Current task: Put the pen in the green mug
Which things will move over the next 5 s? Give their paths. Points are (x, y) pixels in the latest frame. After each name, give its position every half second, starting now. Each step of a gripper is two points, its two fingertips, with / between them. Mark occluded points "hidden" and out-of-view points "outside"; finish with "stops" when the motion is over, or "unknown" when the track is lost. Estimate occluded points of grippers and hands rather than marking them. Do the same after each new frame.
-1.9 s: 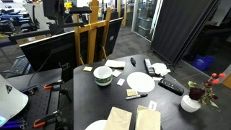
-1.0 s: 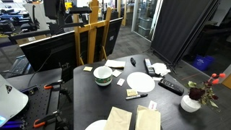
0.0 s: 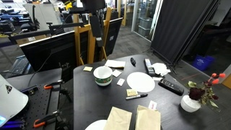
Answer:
gripper: (102, 45)/(103, 37) (121, 57)/(119, 47) (132, 66)/(127, 56) (137, 75)/(130, 64) (137, 81)/(131, 70) (137, 81)/(131, 70) (137, 85)/(130, 73) (140, 92)/(134, 80) (142, 97)/(136, 84) (143, 102)/(137, 89) (143, 104)/(137, 91)

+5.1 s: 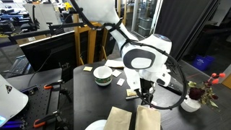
black and grey marker pen: (137, 96) (137, 96) (138, 96) (138, 96) (137, 88) (133, 81) (124, 75) (117, 70) (111, 65) (108, 63) (105, 64)
gripper: (143, 104)/(137, 91) (143, 104)/(138, 94) (142, 101)/(141, 98) (143, 98)/(142, 96) (144, 90)/(143, 88) (138, 83)/(137, 81) (128, 75)/(127, 73) (120, 68)/(118, 67) (116, 63)/(114, 62) (112, 61)/(110, 60) (108, 61)/(106, 60)

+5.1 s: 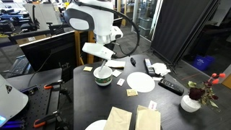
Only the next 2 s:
black and grey marker pen: (104, 64) (103, 67) (102, 69) (104, 73) (104, 74)
gripper: (107, 61)/(105, 60) (106, 63)/(103, 63) (104, 67)/(102, 66) (107, 68)/(99, 66) (111, 66)/(98, 63)

